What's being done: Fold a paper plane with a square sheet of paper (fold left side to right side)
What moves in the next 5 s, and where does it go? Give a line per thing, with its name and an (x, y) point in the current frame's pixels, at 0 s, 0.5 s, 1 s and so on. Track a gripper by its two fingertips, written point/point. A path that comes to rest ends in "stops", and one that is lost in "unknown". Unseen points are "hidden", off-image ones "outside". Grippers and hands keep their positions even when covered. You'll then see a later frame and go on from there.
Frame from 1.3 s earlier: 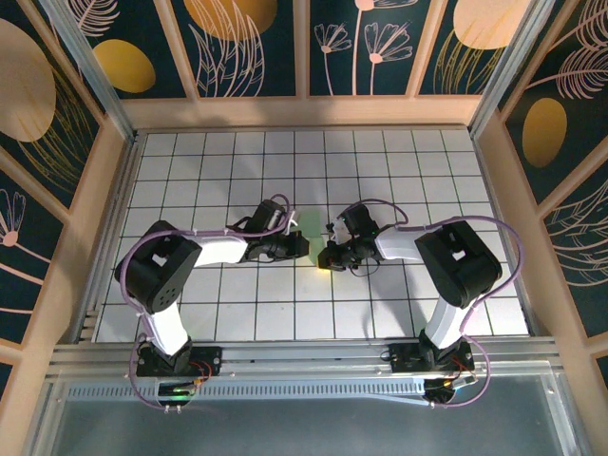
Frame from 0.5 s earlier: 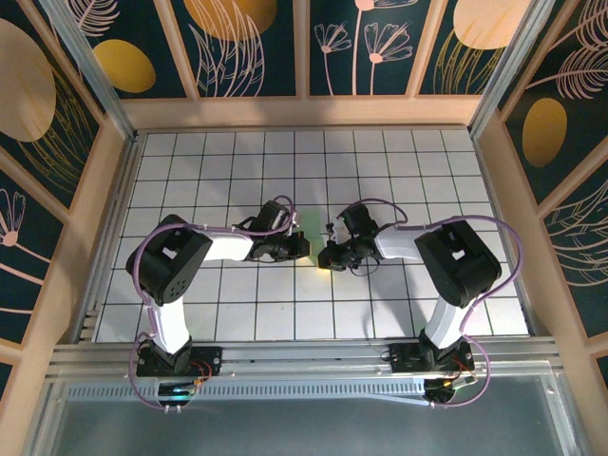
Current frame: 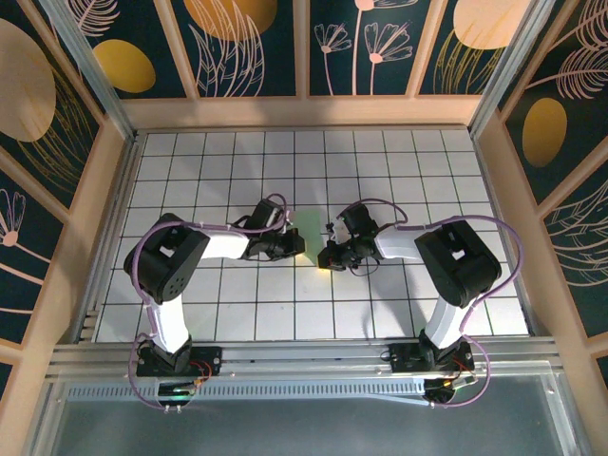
green paper: (307, 232) (307, 231) (307, 231) (307, 231) (307, 231) (307, 231) (307, 230) (308, 228) (304, 213) (303, 207) (302, 208)
robot's left gripper: (303, 249)/(303, 249) (275, 229)/(275, 229) (306, 246)/(306, 246) (306, 248)/(306, 248) (306, 248)/(306, 248) (306, 248)/(306, 248) (306, 247)/(306, 247) (307, 246)/(307, 246) (304, 223)/(304, 223) (286, 204)/(295, 201) (276, 203)/(286, 198)
robot's right gripper: (319, 267)/(319, 267) (319, 267)/(319, 267) (319, 267)/(319, 267) (319, 266)/(319, 266) (314, 257)/(314, 257) (315, 261)/(315, 261) (318, 265)/(318, 265) (323, 271)/(323, 271) (337, 243)/(343, 244) (323, 211)/(333, 210) (312, 217)/(317, 217)

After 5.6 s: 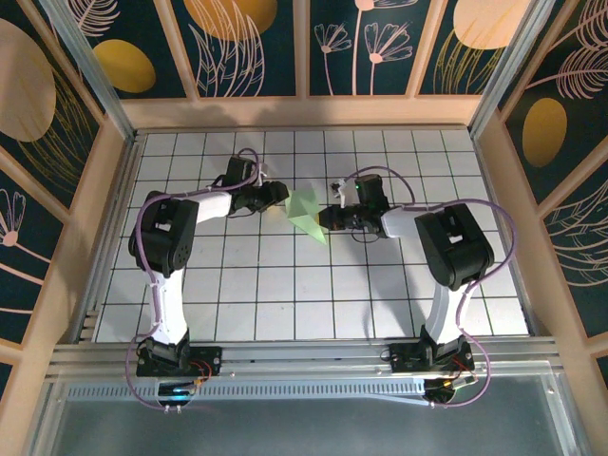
green paper: (304, 211) (304, 211) (304, 212) (305, 216) (305, 218) (304, 218) (304, 218) (304, 218) (306, 218) (307, 221) (306, 226)
robot's left gripper: (277, 201)/(287, 195) (282, 200)/(290, 195) (288, 194)/(288, 194) (287, 198)/(287, 198) (290, 197)/(290, 197) (291, 197)/(291, 197) (291, 197)/(291, 197) (291, 198)/(291, 198) (283, 193)/(288, 189) (265, 197)/(270, 193) (286, 215)/(292, 212)
robot's right gripper: (316, 220)/(316, 220) (317, 218)/(317, 218) (317, 218)/(318, 218) (316, 203)/(327, 201) (302, 238)/(316, 233) (306, 242)/(319, 237) (308, 240)/(318, 237) (312, 239)/(318, 236) (316, 236)/(316, 236) (316, 237)/(316, 237) (313, 245)/(314, 245)

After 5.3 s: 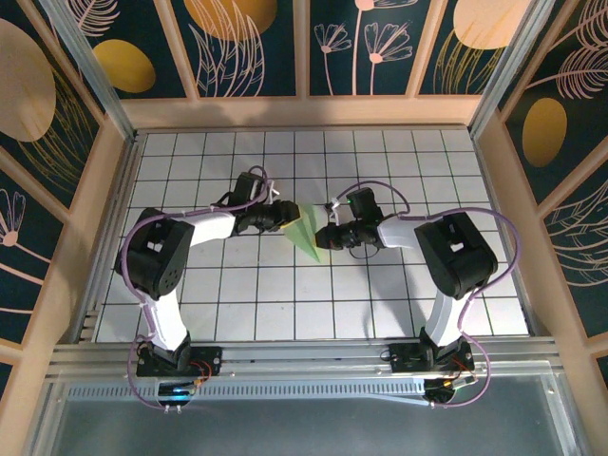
robot's right gripper: (314, 243)/(314, 243) (313, 246)/(313, 246) (313, 248)/(313, 248) (311, 245)/(317, 246) (312, 230)/(319, 232) (309, 233)/(314, 234) (314, 234)/(315, 234) stops

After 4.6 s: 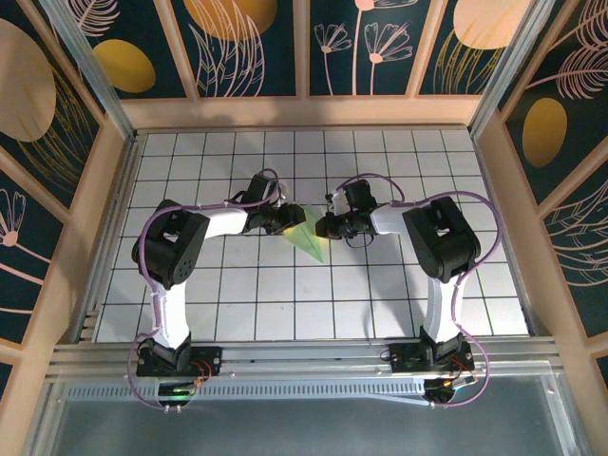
robot's left gripper: (293, 225)/(303, 220) (293, 216)/(304, 211) (304, 211)/(306, 210) (306, 217)/(308, 216) (301, 218)/(304, 217) stops
robot's right gripper: (315, 233)/(315, 233) (315, 234)/(315, 234) (315, 234)/(315, 234) (314, 234)/(315, 234) (313, 233)/(315, 234) (312, 233)/(315, 234) (316, 222)/(322, 223) (310, 246)/(310, 246) (310, 253)/(310, 254) stops

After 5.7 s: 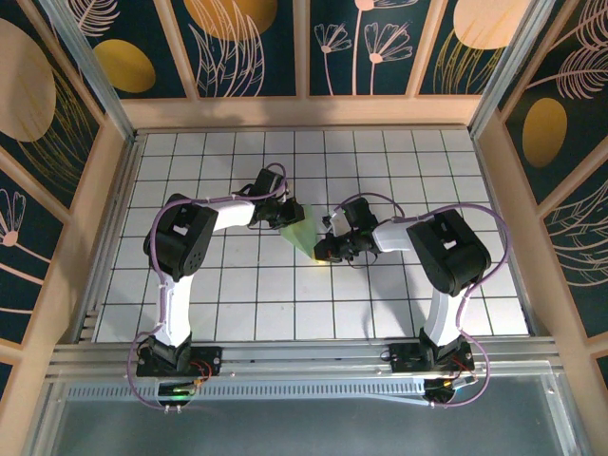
robot's left gripper: (299, 219)/(302, 218) (299, 219)/(302, 218) (299, 219)/(302, 218) (299, 219)/(302, 218) (301, 214)/(305, 212) (310, 227)/(312, 225) (312, 234)/(315, 232) (310, 234)/(312, 233) (309, 230)/(311, 229) (303, 217)/(304, 216) (295, 206)/(296, 205)

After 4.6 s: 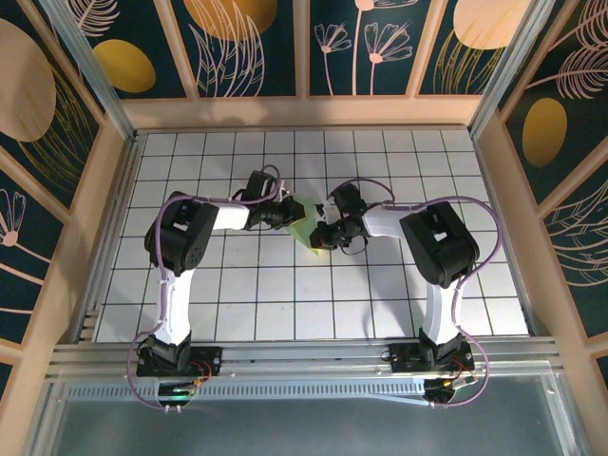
robot's left gripper: (303, 216)/(304, 215) (292, 203)/(294, 202) (282, 190)/(283, 189) (277, 206)/(278, 205) (307, 210)/(308, 209) (305, 210)/(307, 209) (303, 208)/(305, 207) (296, 197)/(298, 196) (284, 187)/(286, 187) (296, 209)/(297, 208) (306, 219)/(308, 219)

